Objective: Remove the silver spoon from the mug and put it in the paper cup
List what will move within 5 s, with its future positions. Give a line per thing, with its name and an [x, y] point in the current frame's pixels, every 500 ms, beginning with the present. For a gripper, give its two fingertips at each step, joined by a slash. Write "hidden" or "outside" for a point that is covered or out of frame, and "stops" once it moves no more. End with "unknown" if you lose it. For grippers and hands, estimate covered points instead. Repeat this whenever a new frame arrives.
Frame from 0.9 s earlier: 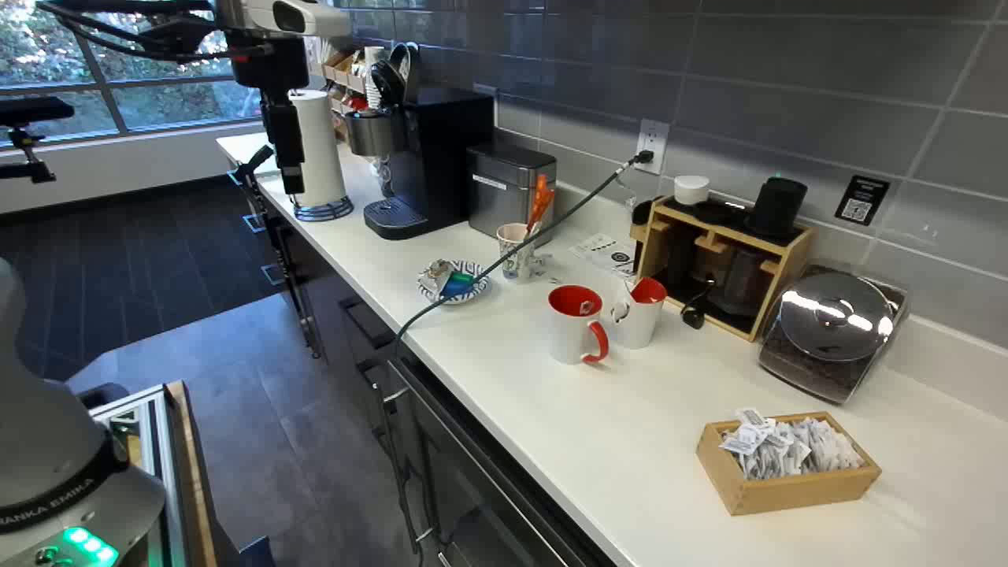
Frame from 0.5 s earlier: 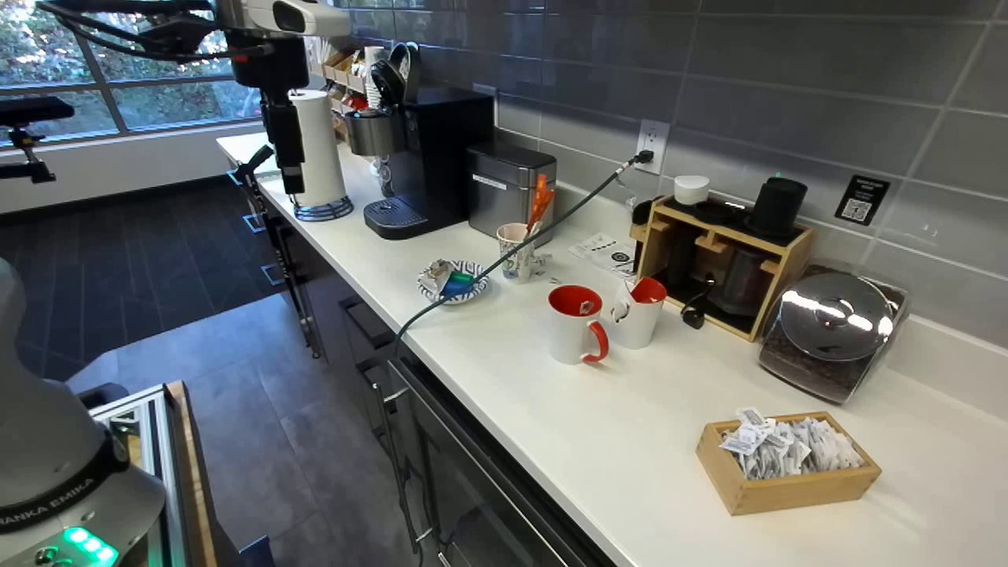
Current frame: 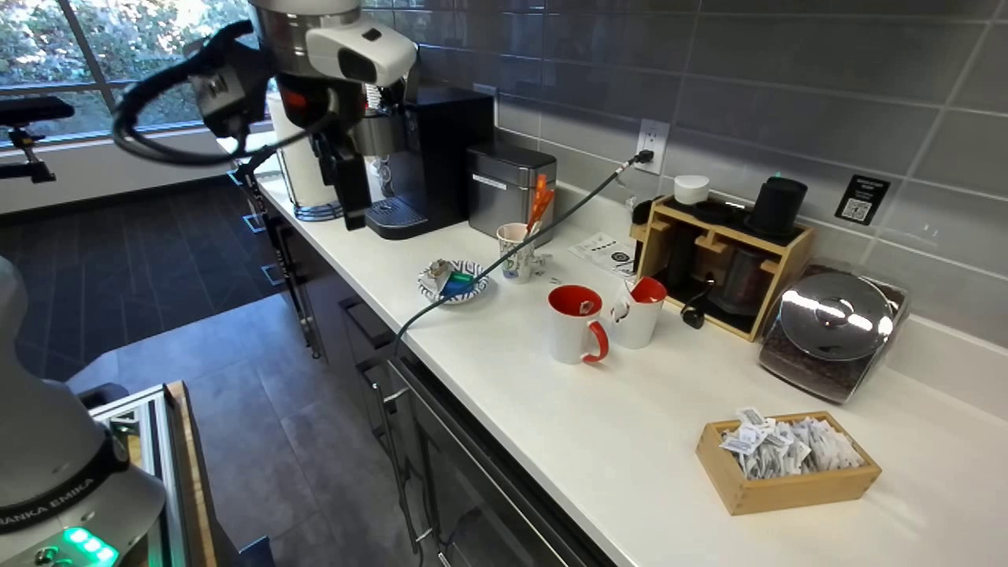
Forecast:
gripper: [358, 230]/[335, 189] [394, 280]/[372, 229] [397, 277]/[374, 227] [445, 252]/[424, 202] [523, 280]/[495, 239] [566, 321]/[534, 277] [589, 316]/[564, 273] [583, 330]/[567, 292] [585, 324]/[575, 296] [590, 309]/[588, 304] [595, 295]/[595, 293]

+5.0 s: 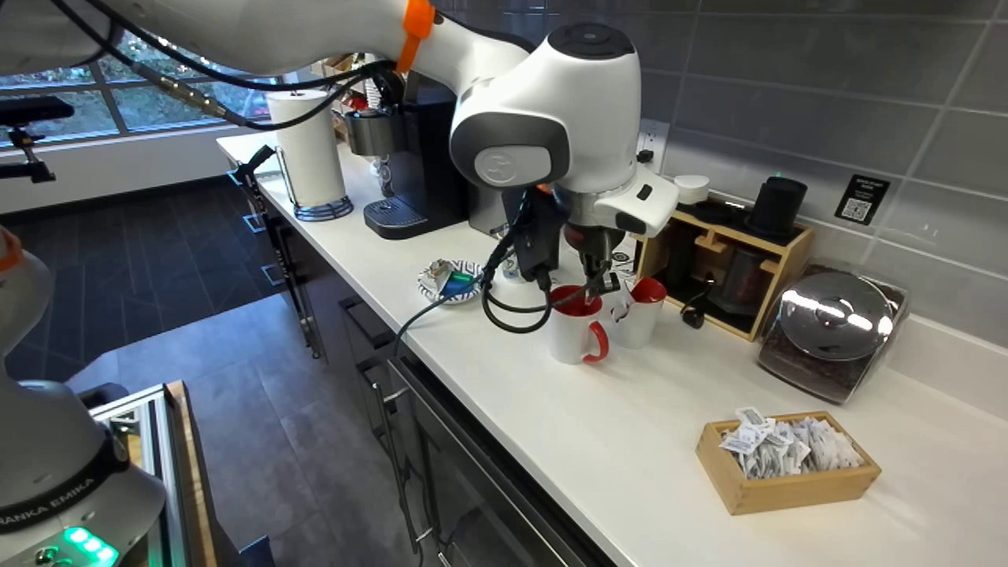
silver spoon: [587, 313] [591, 265] [532, 230] [487, 208] [484, 197] [495, 188] [506, 183] [506, 194] [517, 205] [518, 221] [509, 232]
gripper: [595, 295]/[595, 293] [596, 240]/[595, 239] [542, 183]/[540, 182] [475, 186]/[473, 186] [470, 154]/[469, 154] [466, 137]/[464, 137] [502, 152]/[500, 152] [505, 163]/[503, 163] [516, 169]/[515, 169] [518, 188]/[516, 189] [515, 200]/[505, 201]

